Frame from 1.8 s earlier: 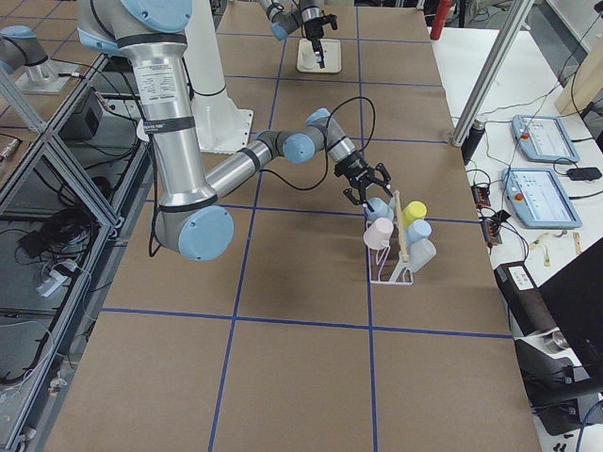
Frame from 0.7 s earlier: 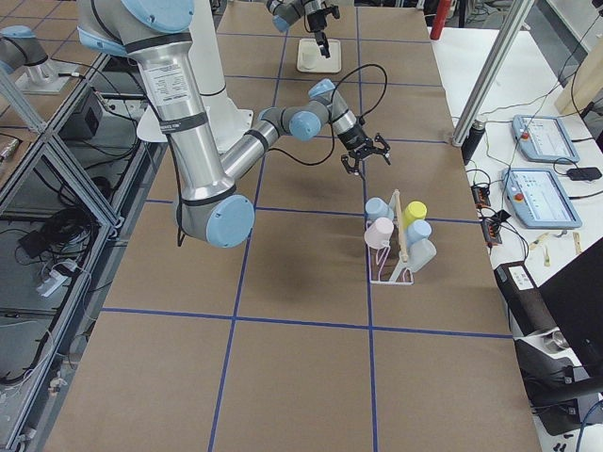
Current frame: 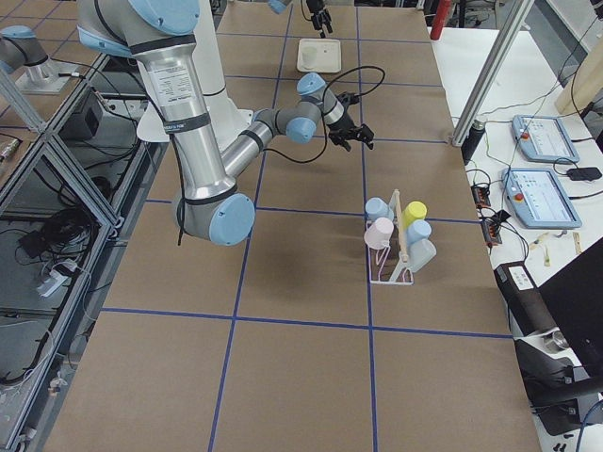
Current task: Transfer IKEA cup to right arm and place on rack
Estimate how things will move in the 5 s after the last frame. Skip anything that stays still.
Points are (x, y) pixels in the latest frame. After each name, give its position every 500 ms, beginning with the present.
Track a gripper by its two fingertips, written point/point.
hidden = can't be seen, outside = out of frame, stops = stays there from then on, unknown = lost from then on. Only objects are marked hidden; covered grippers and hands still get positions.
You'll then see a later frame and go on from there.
white IKEA cup: (311, 56) (311, 56) (311, 56) (311, 56) (312, 55) (316, 54) (322, 52) (330, 48) (326, 57) (321, 67) (318, 74)
robot's left gripper: (331, 32)/(324, 37) (327, 36)/(320, 42) (320, 45)/(315, 50) (318, 50)/(317, 51) (318, 50)/(317, 51) (319, 48)/(319, 48) (326, 44)/(326, 44) (333, 43)/(333, 43) (327, 53)/(327, 53) (323, 63)/(323, 62) (322, 75)/(322, 75)
robot's right gripper: (347, 145)/(368, 145) (340, 135)/(359, 140) (339, 133)/(358, 138) (339, 133)/(358, 139) (339, 133)/(358, 139) (338, 135)/(357, 140) (335, 134)/(354, 139) (326, 134)/(345, 139) (314, 122)/(334, 128) (306, 111)/(326, 116) (301, 99)/(322, 104)

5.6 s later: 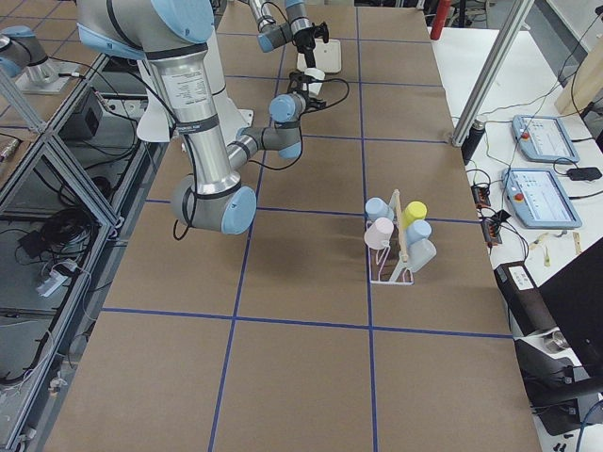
white IKEA cup: (314, 80) (310, 84) (310, 85) (314, 89) (319, 95) (328, 105) (345, 128) (359, 137) (371, 143) (377, 170) (384, 196)
robot's left gripper: (315, 81)/(315, 80) (312, 85)/(312, 85) (312, 86)/(312, 86) (312, 86)/(312, 85) (315, 85)/(314, 77) (321, 79)/(320, 73) (325, 68)/(322, 66) (330, 46)/(323, 50) stops
robot's right gripper: (300, 96)/(321, 101) (300, 95)/(320, 99) (301, 94)/(319, 99) (302, 94)/(318, 98) (303, 96)/(318, 99) (319, 116)/(334, 119) (340, 143)/(355, 144) (355, 148)/(371, 144) (366, 152)/(383, 138) (376, 175)/(394, 159) (382, 204)/(400, 187)

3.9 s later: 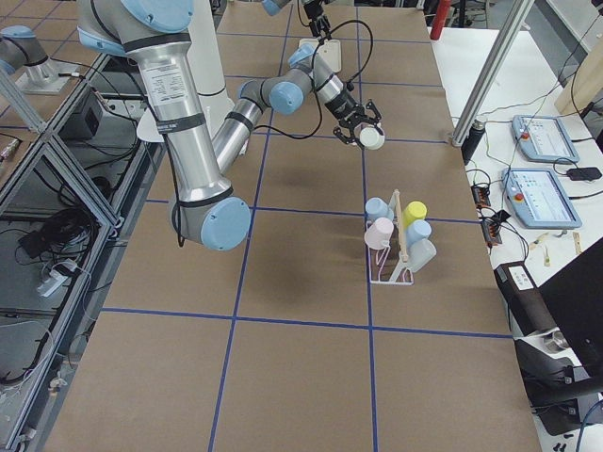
white IKEA cup: (369, 137) (376, 164) (382, 190) (389, 217) (387, 225) (385, 233) (382, 239) (382, 241) (381, 243) stops
robot's right gripper: (365, 148)/(382, 136) (374, 170)/(392, 154) (380, 196)/(399, 180) (386, 232)/(403, 216) (382, 255)/(399, 239) stops

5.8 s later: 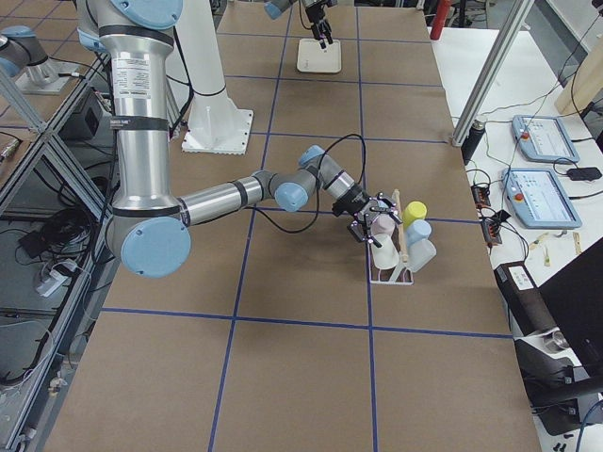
robot's left gripper: (332, 44)/(325, 48) (332, 44)/(325, 48) (332, 45)/(325, 49) (332, 45)/(326, 50) (334, 39)/(329, 46) (342, 15)/(338, 23) outside outside outside outside outside
robot's right gripper: (382, 247)/(400, 225) (392, 242)/(414, 220) (388, 251)/(418, 241) (381, 255)/(410, 261) (378, 272)/(405, 288) (339, 306)/(356, 335) (304, 312)/(308, 348) (317, 286)/(316, 320) (319, 273)/(318, 305) stops

